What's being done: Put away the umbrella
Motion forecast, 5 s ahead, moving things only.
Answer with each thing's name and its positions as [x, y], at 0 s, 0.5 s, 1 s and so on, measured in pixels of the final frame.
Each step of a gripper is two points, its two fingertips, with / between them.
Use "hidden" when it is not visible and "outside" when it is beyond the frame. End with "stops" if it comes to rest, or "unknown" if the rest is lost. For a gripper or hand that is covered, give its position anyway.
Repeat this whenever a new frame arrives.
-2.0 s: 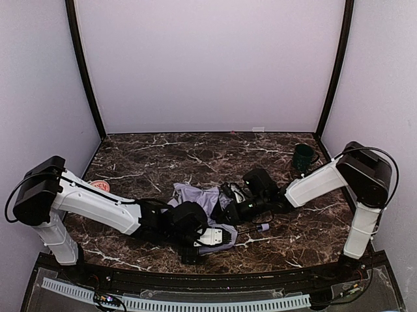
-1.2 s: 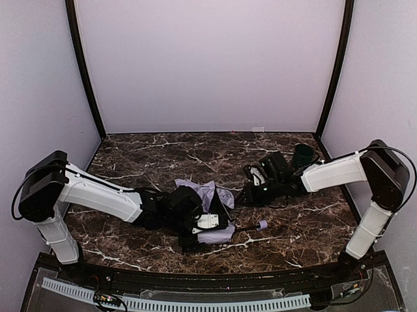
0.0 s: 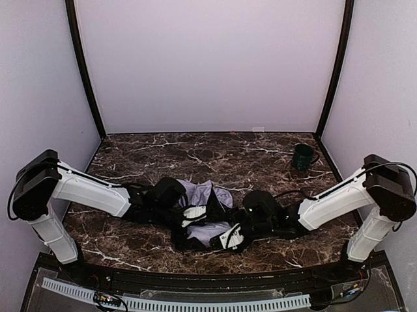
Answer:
lavender folding umbrella: [207, 216] [202, 216] [210, 190] [218, 164] [218, 153] [223, 141] [226, 139] [224, 142] [220, 146] [216, 140] [225, 141]
left gripper: [216, 211]/[205, 248] [214, 211]/[203, 249] [176, 164]/[185, 206] [183, 177]/[190, 217] [191, 180]/[199, 215] [196, 176]/[199, 200] [195, 178]/[197, 198] [192, 185]/[198, 207] [187, 189]/[197, 218] [195, 184]/[209, 209] [206, 176]/[213, 193]
right gripper: [211, 243]/[225, 216] [205, 237]/[220, 215] [221, 181]/[232, 202] [239, 139]/[238, 168] [244, 125]/[241, 157] [253, 108]/[246, 145] [257, 101]/[248, 140] [256, 102]/[249, 141] [255, 101]/[250, 143] [258, 93]/[251, 136] [260, 102]/[255, 144]

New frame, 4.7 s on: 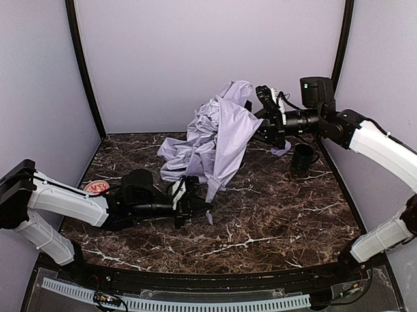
lavender folding umbrella: [215, 138] [232, 143] [232, 179] [221, 209] [210, 215] [202, 217] [202, 215] [202, 214] [204, 214] [209, 213] [211, 211]
left gripper: [198, 181]/[213, 206] [212, 172]/[212, 184] [214, 174]/[214, 188] [211, 181]/[210, 189] [209, 173]/[206, 182] [192, 130]/[192, 149] [193, 149]/[194, 170] [204, 215]/[196, 238] [219, 223]/[201, 241] [228, 217]/[206, 237] [227, 202]/[208, 232]
right gripper: [259, 90]/[251, 133] [261, 111]/[258, 151] [241, 174]/[250, 202] [216, 202]/[231, 225] [202, 204]/[218, 230] [196, 201]/[212, 234] [197, 197]/[212, 232] [197, 195]/[212, 229] [199, 192]/[212, 226] [226, 167]/[230, 204] [227, 193]/[231, 223]

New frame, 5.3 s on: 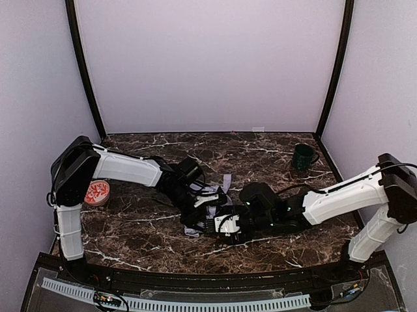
lavender folding umbrella: [211, 211] [211, 211] [211, 211] [206, 216] [203, 221] [209, 223] [217, 225] [223, 228] [222, 229] [219, 227] [215, 226]
left gripper: [226, 198]/[206, 229] [226, 193]/[205, 225] [220, 186]/[205, 221] [178, 163]/[181, 203] [201, 232]/[185, 249] [216, 233]/[195, 245] [228, 221]/[207, 240] [233, 209]/[213, 239] [233, 208]/[211, 240] [215, 199]/[202, 237] [200, 214]/[189, 242]
right gripper: [205, 225]/[219, 239] [197, 228]/[214, 239] [197, 220]/[215, 234] [190, 210]/[206, 235] [189, 204]/[204, 239] [200, 198]/[212, 234] [228, 184]/[229, 221] [241, 192]/[238, 224] [212, 233]/[226, 248] [205, 230]/[223, 245] [201, 212]/[216, 240]

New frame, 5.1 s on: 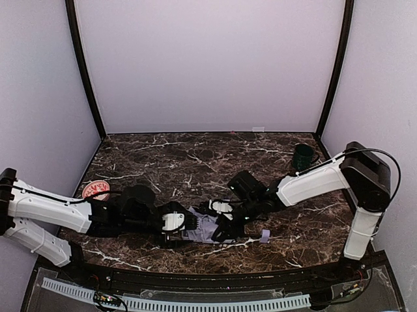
left gripper: [197, 222]/[186, 244] [174, 162]/[181, 200] [202, 184]/[193, 218] [218, 181]/[208, 215] [231, 183]/[219, 216] [226, 190]/[212, 221] [192, 179]/[186, 217] [207, 177]/[199, 214] [226, 181]/[213, 215] [234, 191]/[217, 220] [228, 169]/[216, 198]
right gripper: [200, 207]/[214, 239] [197, 213]/[212, 242] [196, 220]/[212, 239] [194, 229]/[213, 244] [192, 235]/[213, 247] [192, 235]/[212, 248] [192, 235]/[212, 248] [192, 234]/[212, 247] [193, 230]/[213, 244] [196, 224]/[214, 240] [196, 214]/[209, 239]

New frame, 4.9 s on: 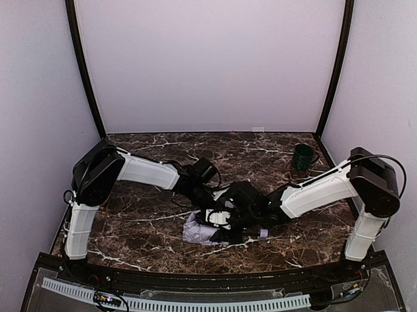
left gripper: [235, 188]/[219, 214] [206, 118]/[208, 153] [187, 216]/[182, 240] [208, 232]/[190, 247] [221, 232]/[198, 243] [228, 222]/[206, 239] [231, 211]/[209, 238] [232, 210]/[209, 239] [230, 208]/[207, 237] [228, 207]/[206, 236] [225, 210]/[205, 239]
right gripper: [196, 216]/[210, 239] [196, 207]/[205, 240] [196, 202]/[205, 237] [198, 197]/[207, 232] [206, 188]/[213, 223] [226, 172]/[230, 207] [232, 225]/[240, 243] [209, 242]/[227, 250] [204, 238]/[221, 246] [202, 234]/[220, 244] [202, 231]/[220, 242]

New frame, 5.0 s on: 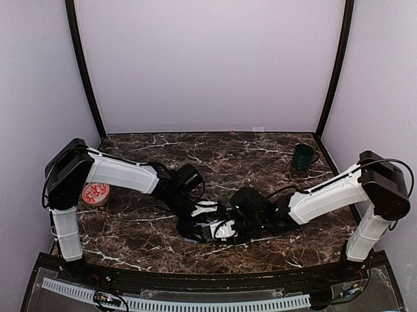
lavender folding umbrella: [218, 228] [218, 227] [218, 227] [219, 223] [224, 202] [224, 179] [222, 173] [222, 186] [218, 198] [216, 206] [216, 207]
left gripper: [225, 210]/[205, 239] [225, 209]/[206, 238] [225, 209]/[206, 238] [221, 204]/[204, 233] [204, 180]/[195, 210] [214, 189]/[216, 218] [227, 191]/[221, 211] [220, 187]/[208, 210] [216, 194]/[198, 216] [205, 200]/[187, 220] [198, 197]/[182, 219]
right gripper: [202, 231]/[220, 242] [205, 229]/[222, 242] [206, 229]/[223, 242] [208, 221]/[224, 236] [223, 182]/[227, 206] [236, 152]/[227, 186] [238, 144]/[226, 180] [232, 156]/[224, 192] [222, 168]/[219, 202] [224, 174]/[221, 208] [227, 175]/[223, 210]

